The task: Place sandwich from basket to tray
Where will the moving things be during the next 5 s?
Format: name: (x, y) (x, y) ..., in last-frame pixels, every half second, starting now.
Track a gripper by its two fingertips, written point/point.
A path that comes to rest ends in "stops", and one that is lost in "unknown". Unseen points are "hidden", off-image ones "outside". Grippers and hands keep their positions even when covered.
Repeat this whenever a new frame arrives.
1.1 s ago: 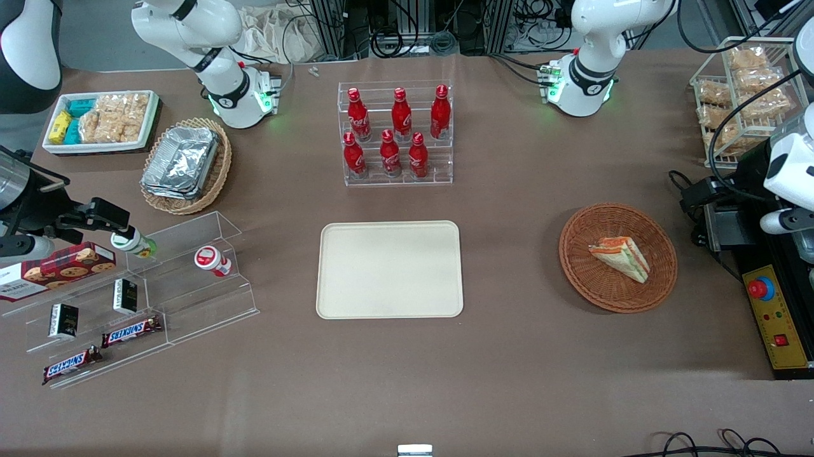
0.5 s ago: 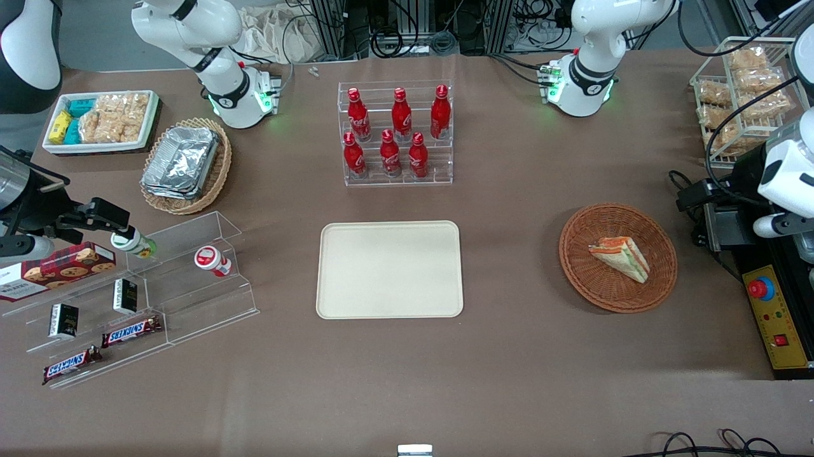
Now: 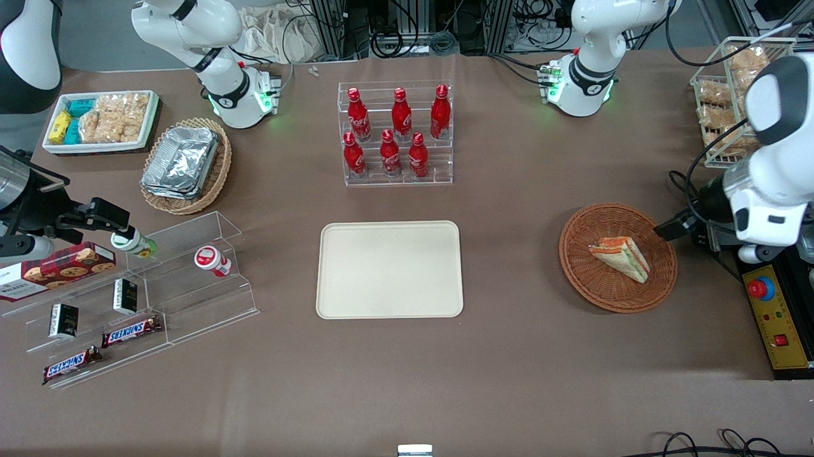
triangular sandwich: (622, 258) (622, 258) (622, 258) (622, 258) (622, 258) (622, 258) (622, 258) (629, 249) (601, 242) (549, 239) (497, 237)
gripper: (660, 235)/(691, 210) (635, 254)/(657, 225) (622, 252)/(643, 224) (625, 252)/(645, 224) (624, 256)/(643, 229) (619, 263)/(637, 236) (618, 259)/(628, 245) (625, 250)/(629, 245) (652, 226)/(656, 221) (601, 205)/(608, 202) (495, 202)/(501, 202)

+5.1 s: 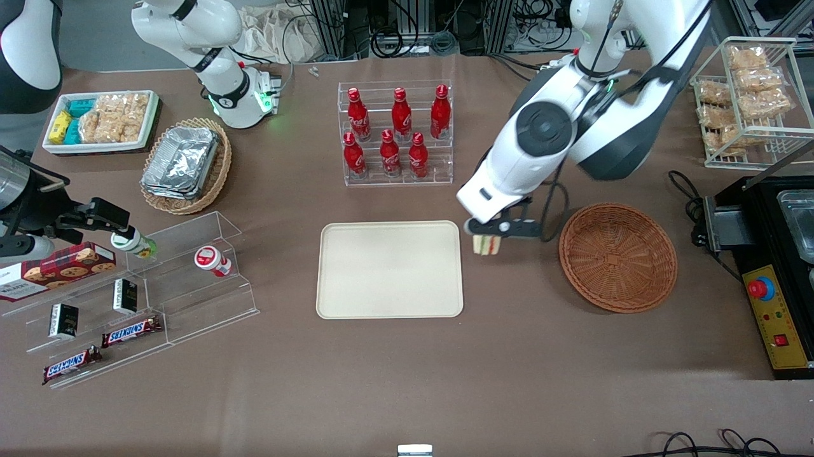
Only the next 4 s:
triangular sandwich: (486, 236) (461, 255) (444, 264) stops
gripper: (483, 208)/(489, 208) (454, 240)/(459, 241) (445, 251)/(450, 252) (435, 256)/(448, 257) (426, 263)/(461, 266) (465, 279)/(504, 278) (527, 270)/(572, 261) (568, 256)/(615, 247) (665, 240)/(717, 235)

